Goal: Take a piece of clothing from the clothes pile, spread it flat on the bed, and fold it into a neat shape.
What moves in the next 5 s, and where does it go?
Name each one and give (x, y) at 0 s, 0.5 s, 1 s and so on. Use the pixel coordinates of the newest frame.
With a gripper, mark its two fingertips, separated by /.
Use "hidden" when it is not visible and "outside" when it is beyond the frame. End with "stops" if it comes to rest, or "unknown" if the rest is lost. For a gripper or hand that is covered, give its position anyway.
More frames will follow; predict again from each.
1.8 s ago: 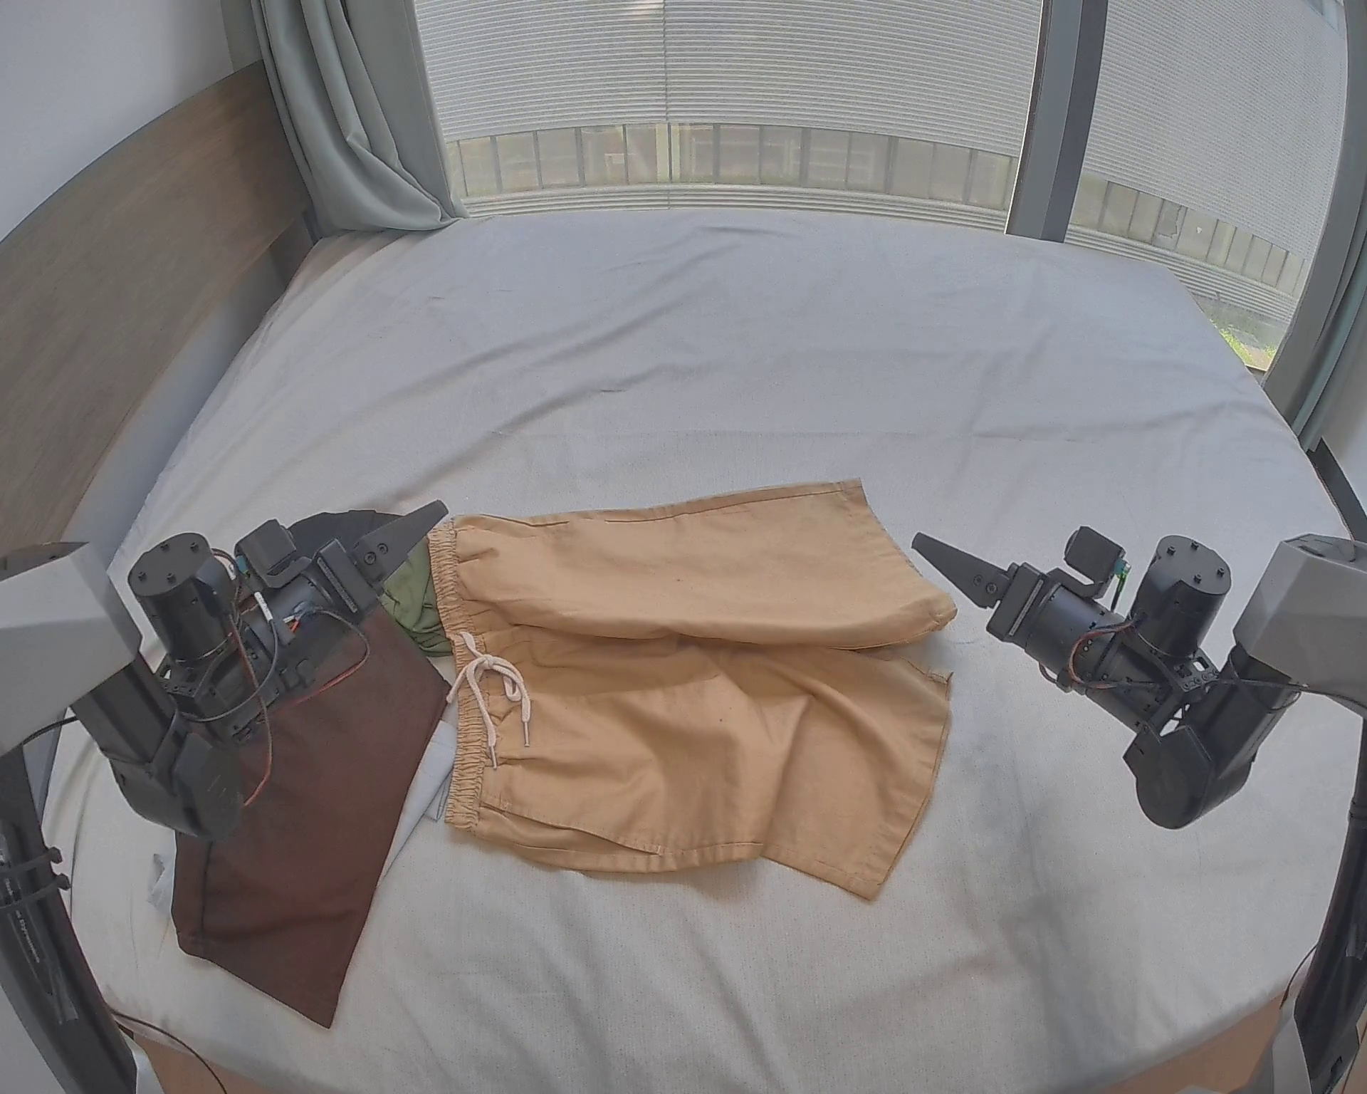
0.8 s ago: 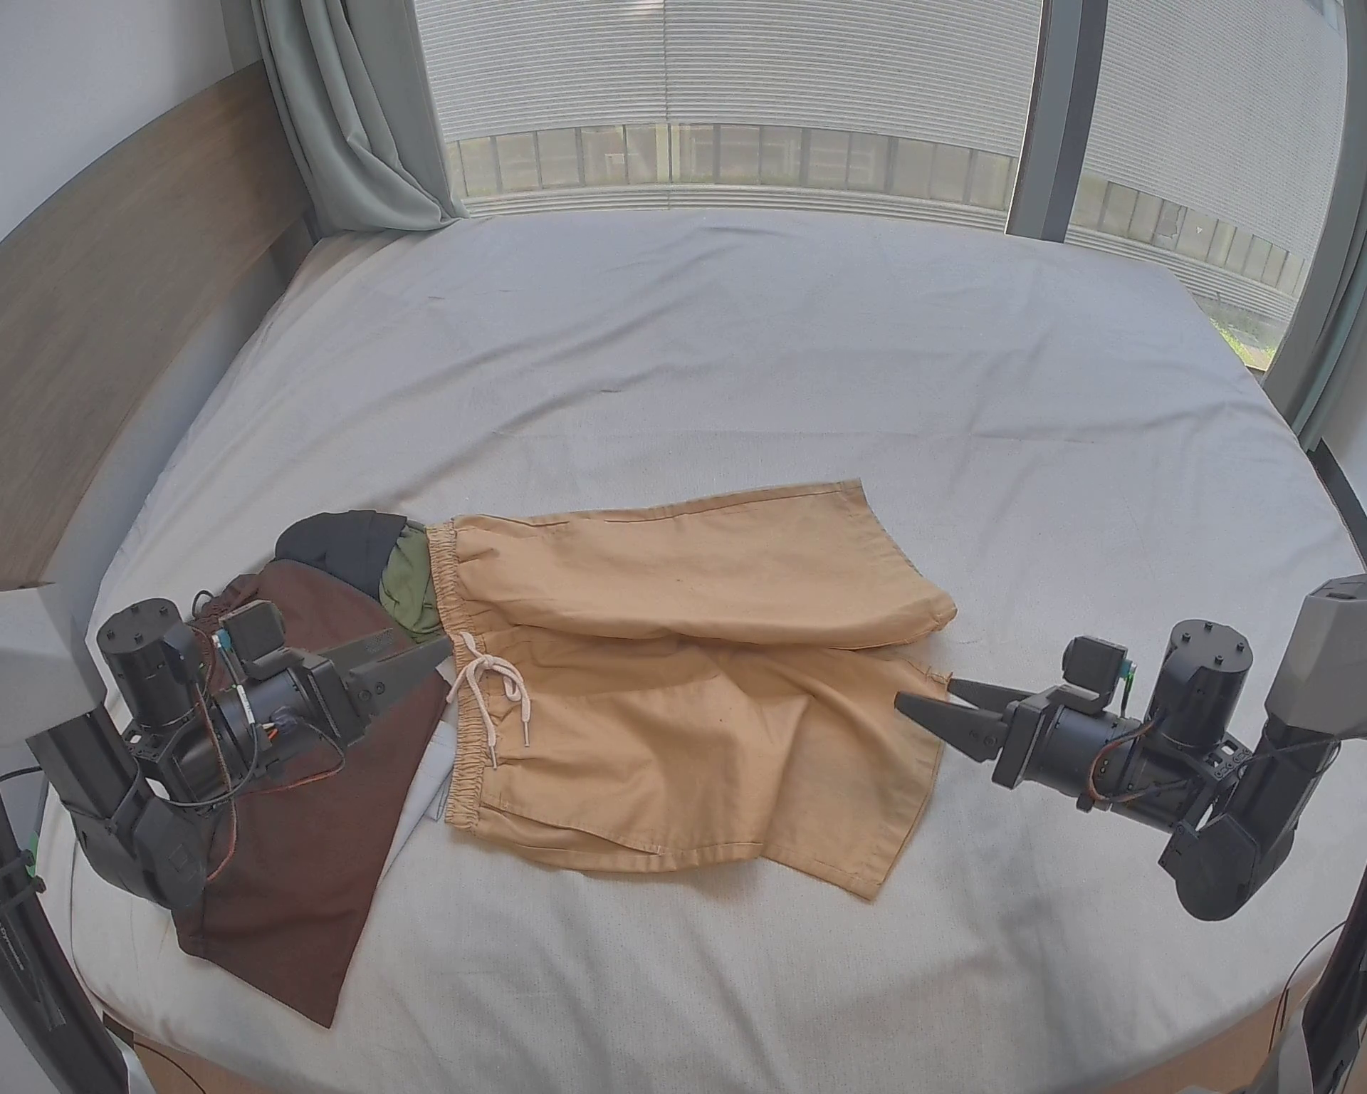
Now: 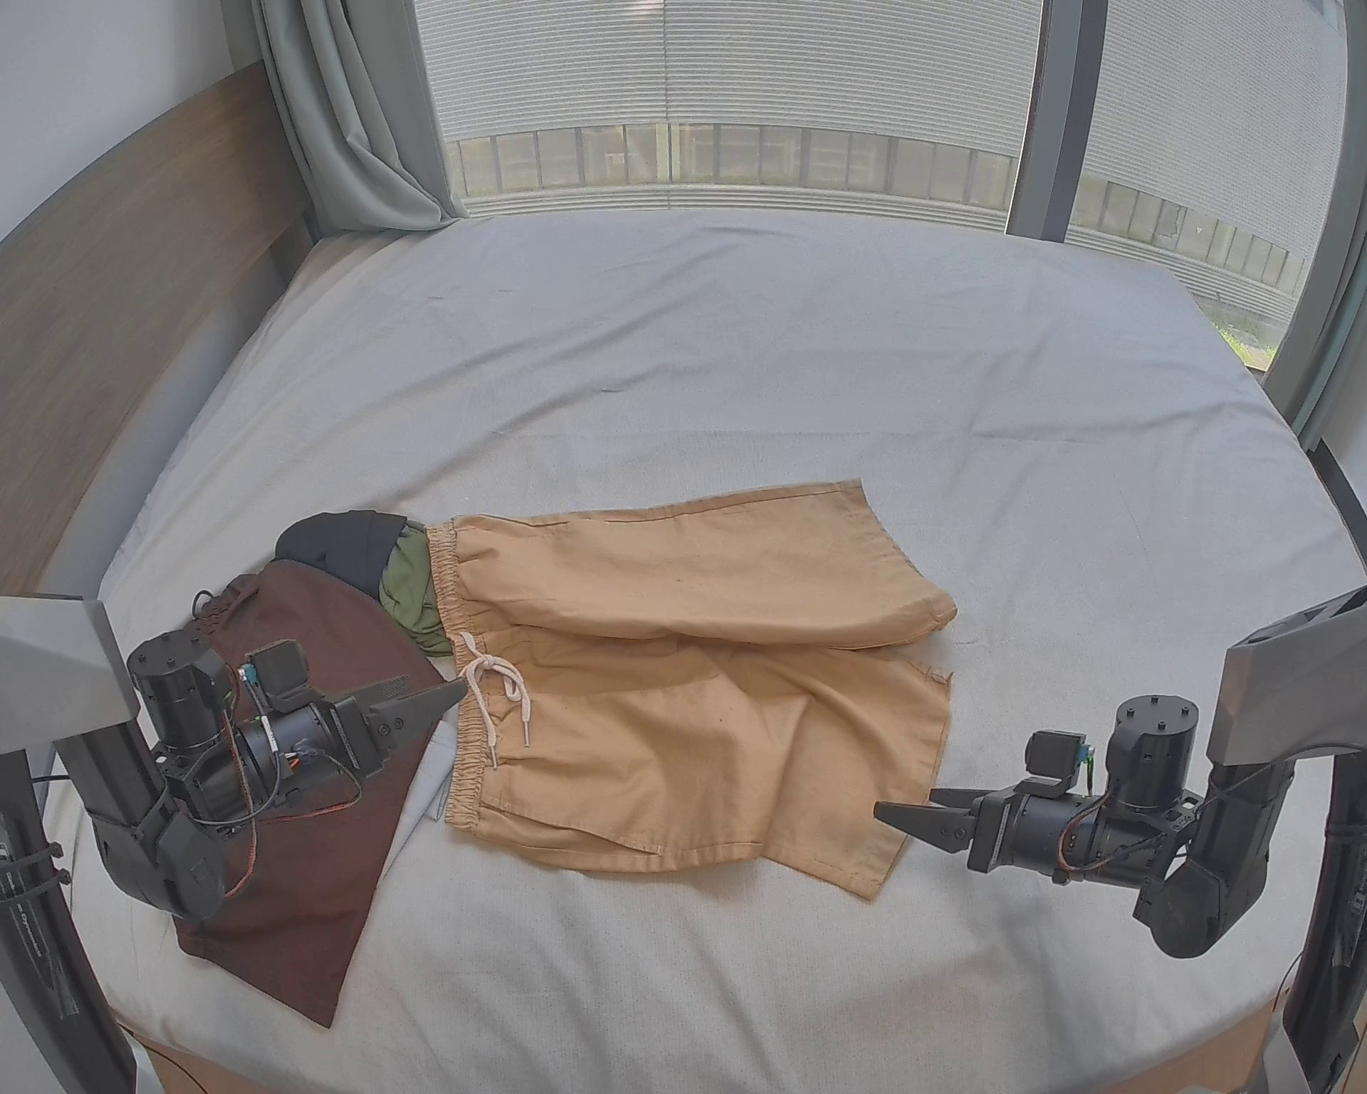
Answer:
robot's right gripper: (879, 804)/(933, 790) (866, 845)/(920, 840) (838, 867)/(892, 867) (844, 876)/(859, 876) (890, 888)/(893, 888) (931, 894)/(934, 893) (901, 832)/(955, 825) (915, 702)/(968, 708) (913, 688)/(945, 692) (940, 659)/(944, 660) (927, 660)/(950, 663)

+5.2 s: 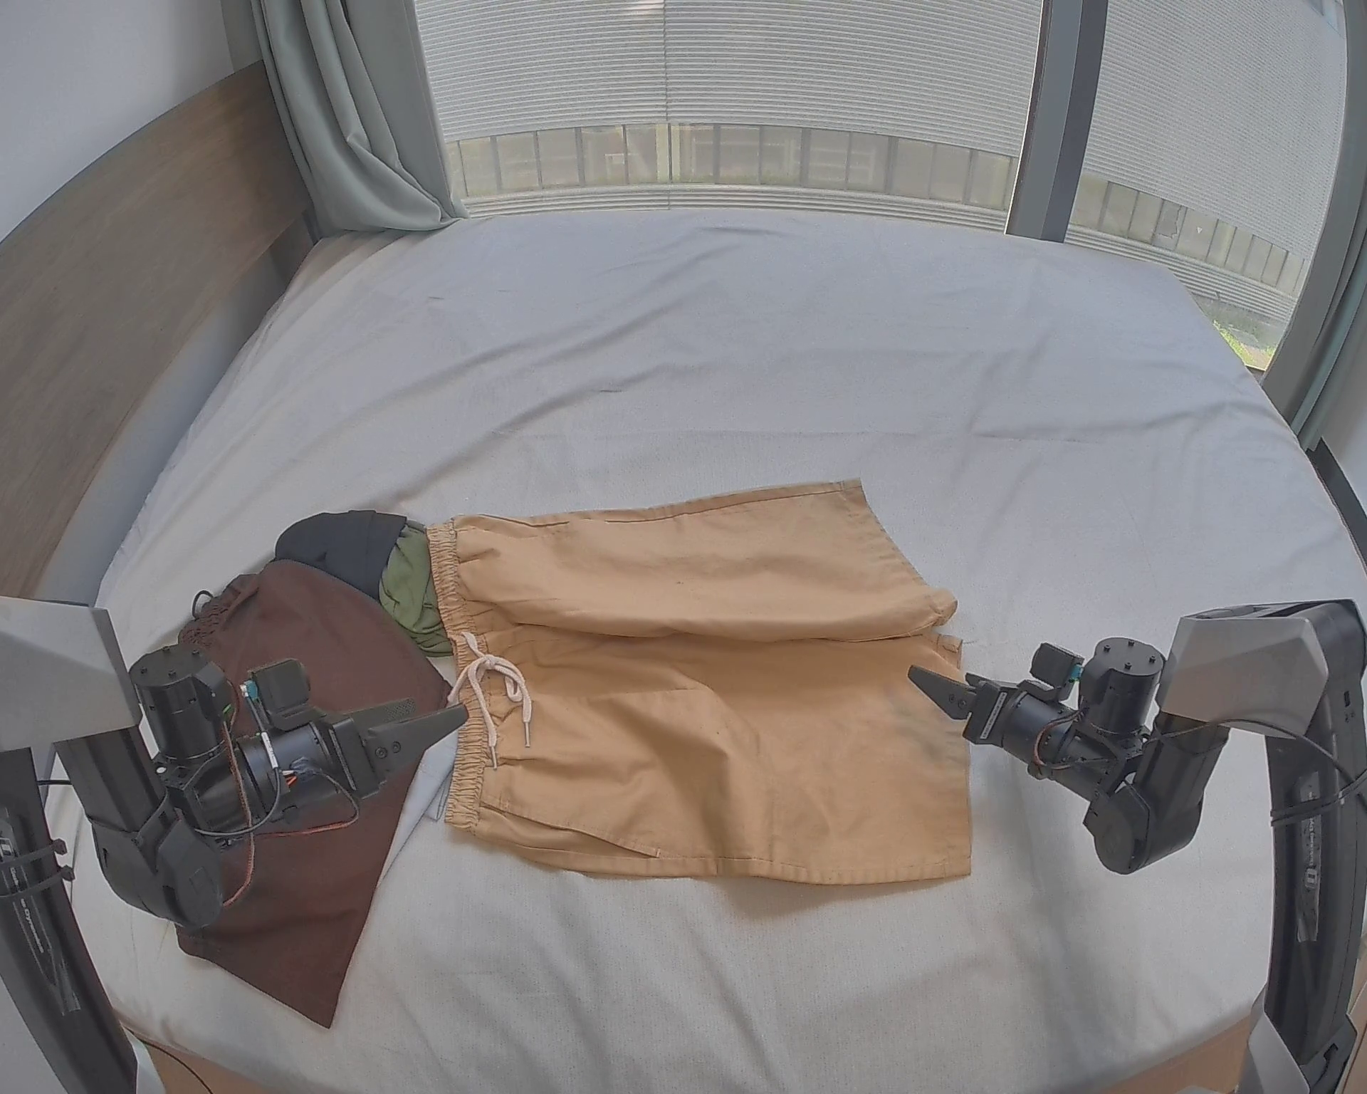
robot's left gripper: (413, 706)/(463, 716) (413, 759)/(463, 776) (428, 796)/(478, 809) (448, 808)/(501, 815) (468, 804)/(502, 804) (483, 805)/(488, 805) (484, 805)/(488, 806) (484, 806)/(488, 806) (483, 804)/(488, 804) (482, 804)/(487, 804) (464, 815)/(468, 816)
robot's right gripper: (914, 667)/(968, 674) (918, 705)/(971, 696) (916, 697)/(970, 686) (915, 697)/(968, 685) (915, 699)/(969, 687) (924, 770)/(982, 746) (927, 843)/(986, 817) (919, 866)/(978, 843) (906, 859)/(959, 846) (932, 847)/(935, 847) (941, 862)/(945, 861)

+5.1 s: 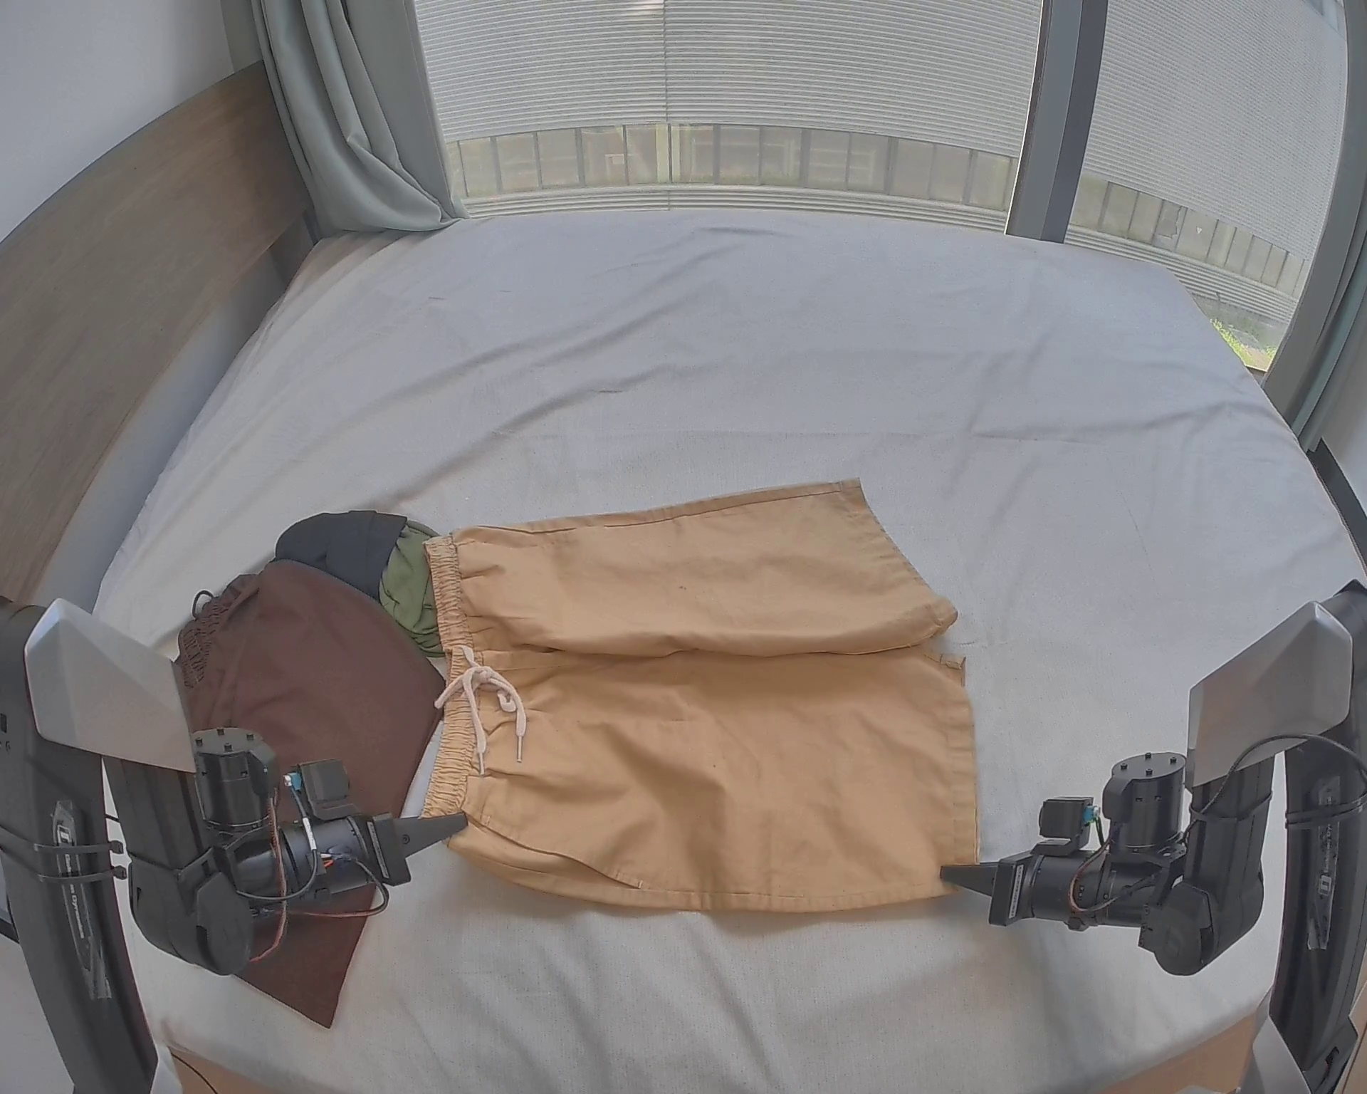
tan drawstring shorts: (703, 701) (704, 726) (706, 739) (707, 750) (706, 753) (705, 747) (705, 737) (706, 725) (707, 710) (703, 691) (698, 666)
robot's left gripper: (460, 823)/(465, 824) (438, 860)/(443, 861) (436, 901)/(441, 903) (435, 911)/(439, 914) (428, 924)/(432, 928) (436, 858)/(440, 860) (437, 824)/(440, 827) (431, 793)/(435, 795) (427, 775)/(431, 776) (425, 765)/(428, 766) (416, 732)/(419, 732)
robot's right gripper: (944, 869)/(948, 868) (956, 910)/(959, 908) (965, 928)/(968, 927) (962, 935)/(965, 933) (961, 937)/(964, 935) (965, 912)/(968, 910) (968, 872)/(971, 870) (974, 836)/(977, 834) (988, 796)/(990, 794) (994, 751)/(997, 748) (991, 654)/(994, 652)

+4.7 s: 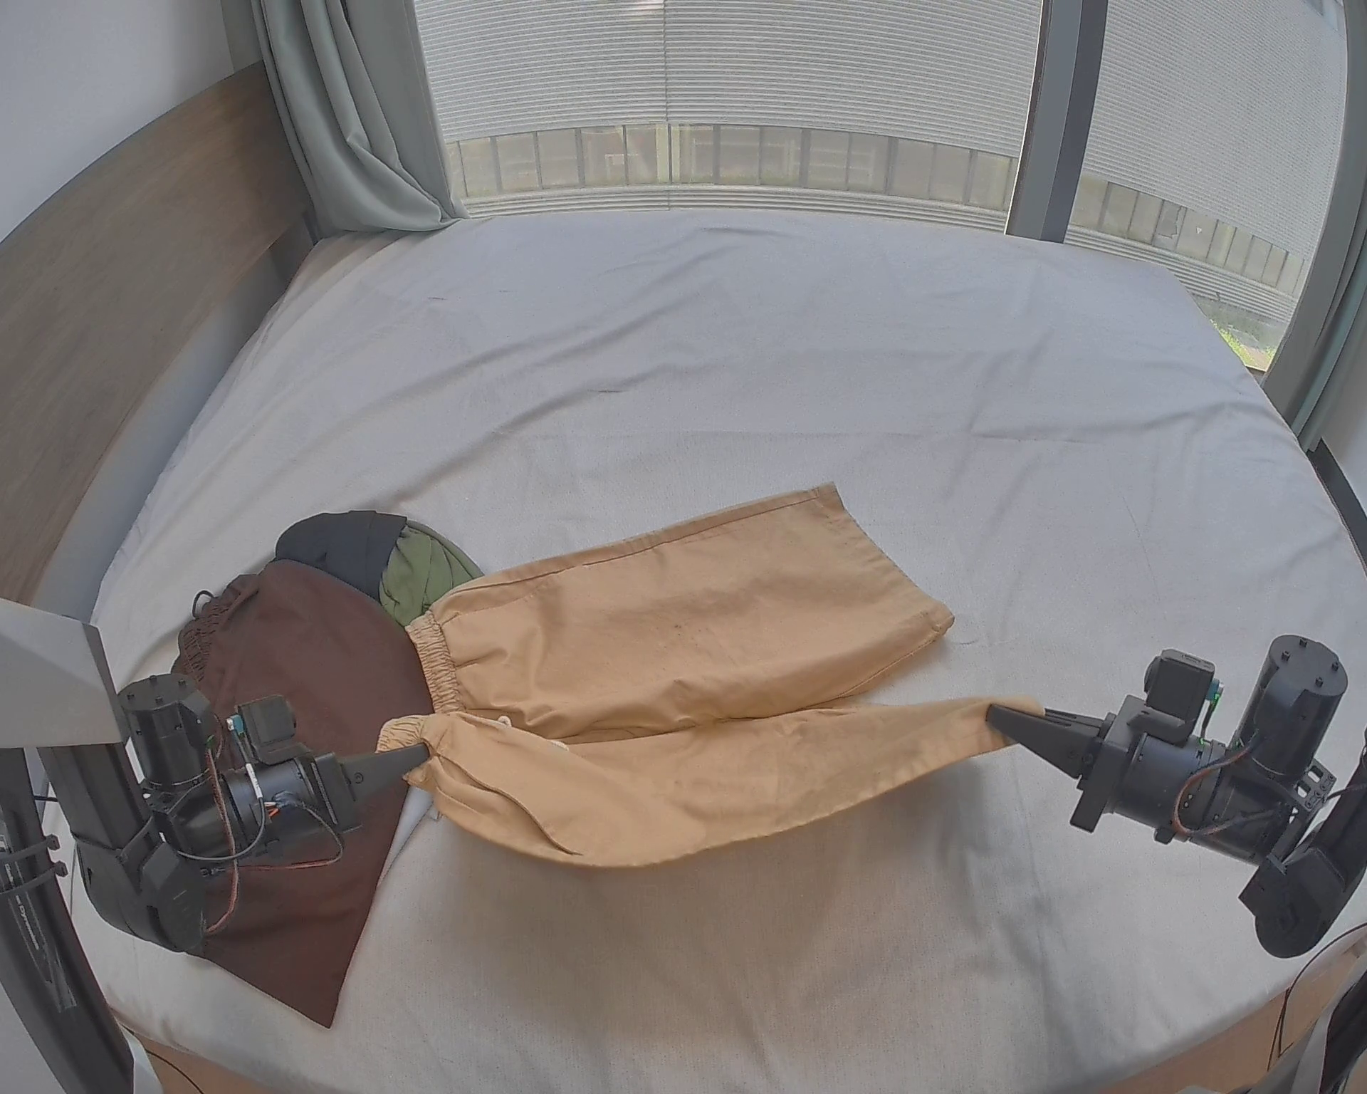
tan drawstring shorts: (701, 682) (696, 656) (701, 637) (696, 626) (686, 622) (681, 626) (681, 628) (677, 622) stops
robot's left gripper: (421, 753)/(425, 753) (411, 721)/(415, 720) (408, 702)/(412, 700) (403, 672)/(407, 669) (409, 640)/(412, 637) (422, 646)/(424, 642) (425, 650)/(431, 643) (404, 658)/(439, 617) (397, 639)/(432, 595) stops
robot's right gripper: (992, 707)/(995, 705) (981, 631)/(984, 630) (959, 542)/(962, 542) (932, 484)/(935, 484) (897, 470)/(900, 471) (879, 477)/(883, 478) (867, 477)/(875, 480) (839, 478)/(895, 498) (829, 492)/(887, 511) (820, 522)/(879, 540) (839, 588)/(897, 603)

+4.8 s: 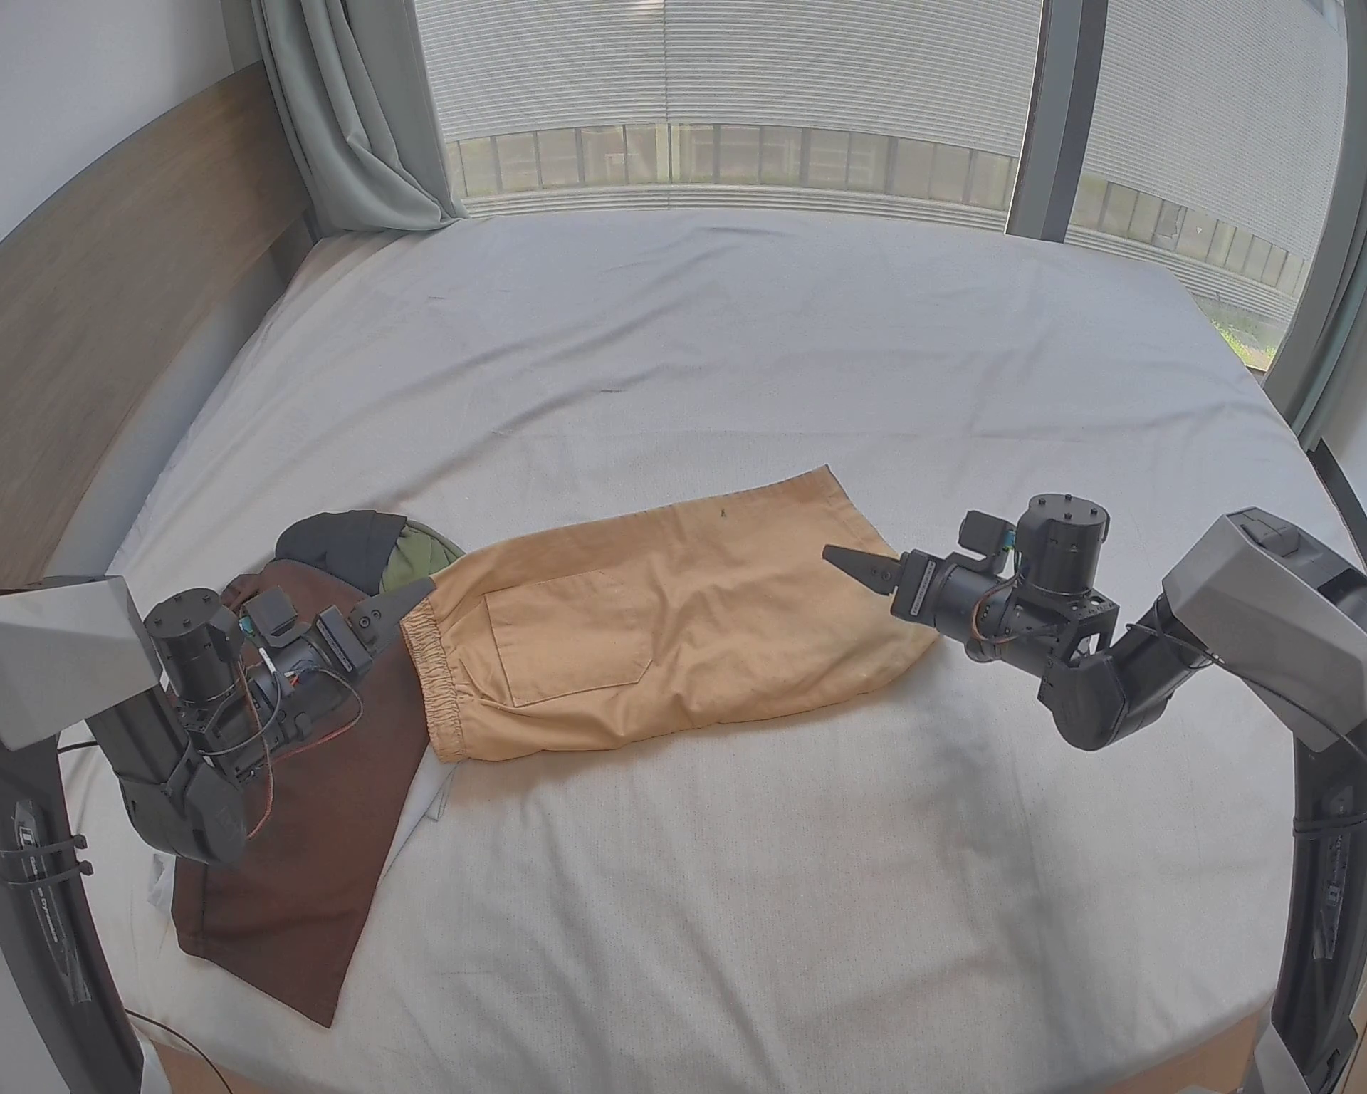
tan drawstring shorts: (675, 618) (675, 618) (675, 618) (675, 618) (675, 618) (675, 618) (675, 619) (675, 620) (693, 645) (710, 670) (730, 699)
robot's right gripper: (829, 550)/(888, 566) (843, 631)/(902, 642) (832, 674)/(892, 684) (825, 683)/(885, 691) (782, 677)/(843, 688) (770, 659)/(830, 677) (782, 661)/(829, 677) (803, 678)/(807, 680) (806, 688)/(810, 690) (831, 735)/(835, 737) (872, 779)/(876, 780)

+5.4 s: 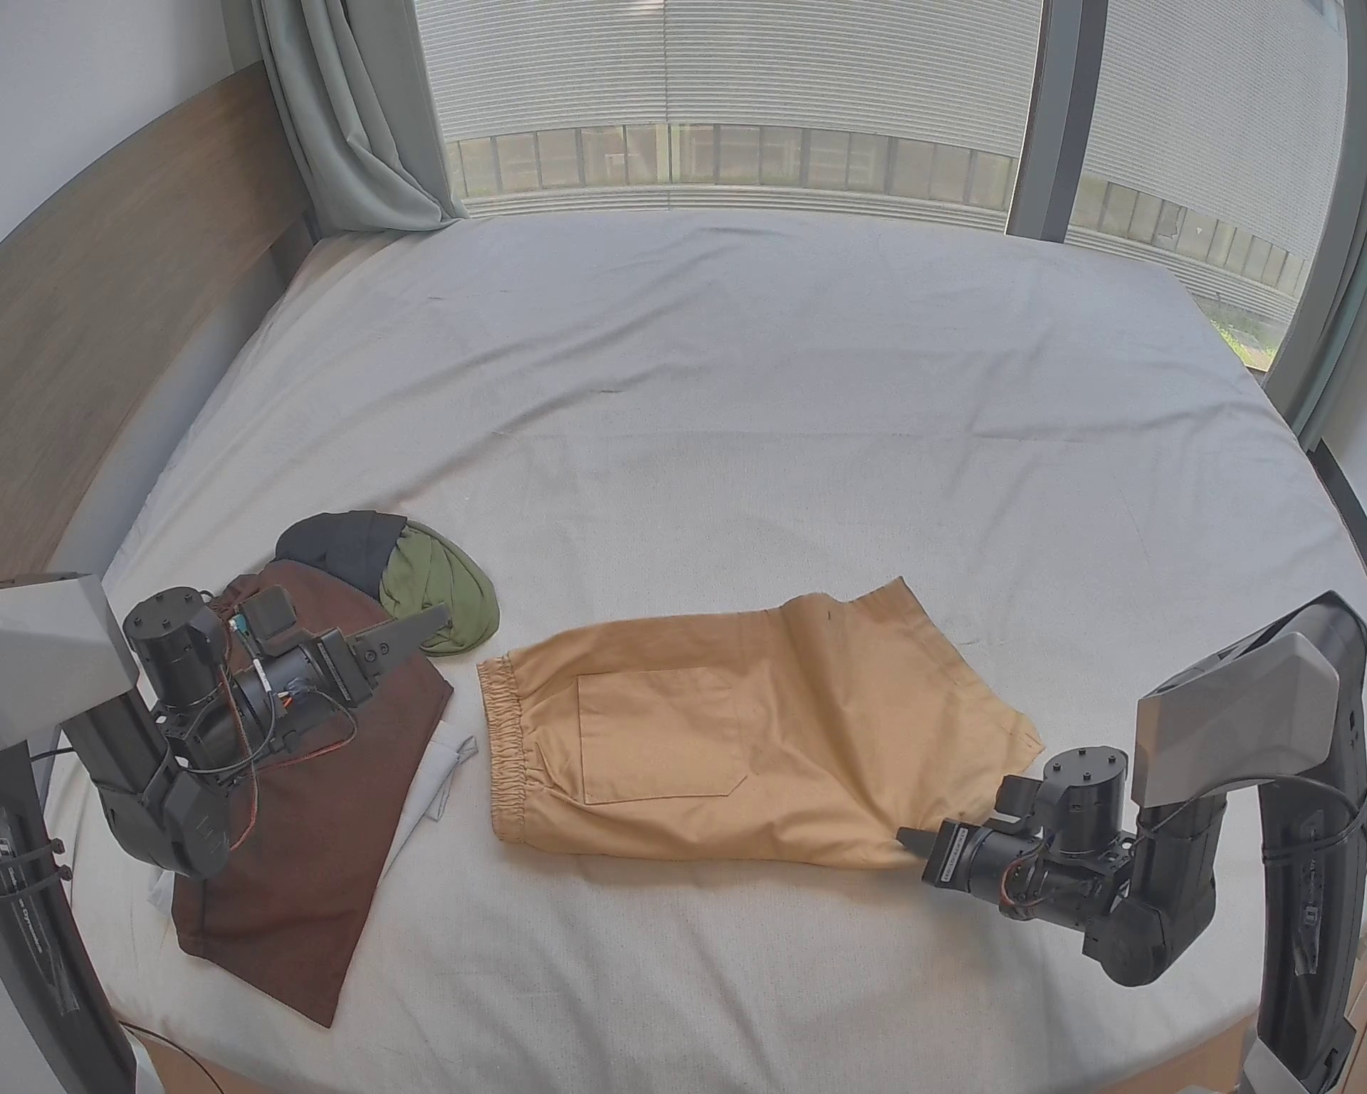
tan drawstring shorts: (756, 733) (773, 769) stops
robot's left gripper: (399, 626)/(446, 614) (407, 641)/(453, 644) (411, 651)/(459, 660) (408, 657)/(454, 669) (411, 663)/(459, 684) (431, 686)/(475, 700) (466, 743)/(515, 752) (494, 786)/(543, 795) (521, 815)/(571, 824) (535, 820)/(579, 800) (545, 797)/(599, 775)
robot's right gripper: (902, 831)/(906, 832) (907, 873)/(911, 873) (890, 878)/(939, 886) (860, 957)/(924, 939) (894, 918)/(933, 860) (944, 850)/(977, 787) (945, 838)/(978, 775) (943, 838)/(976, 775) (939, 842)/(973, 779) (932, 850)/(967, 787) (927, 853)/(963, 792)

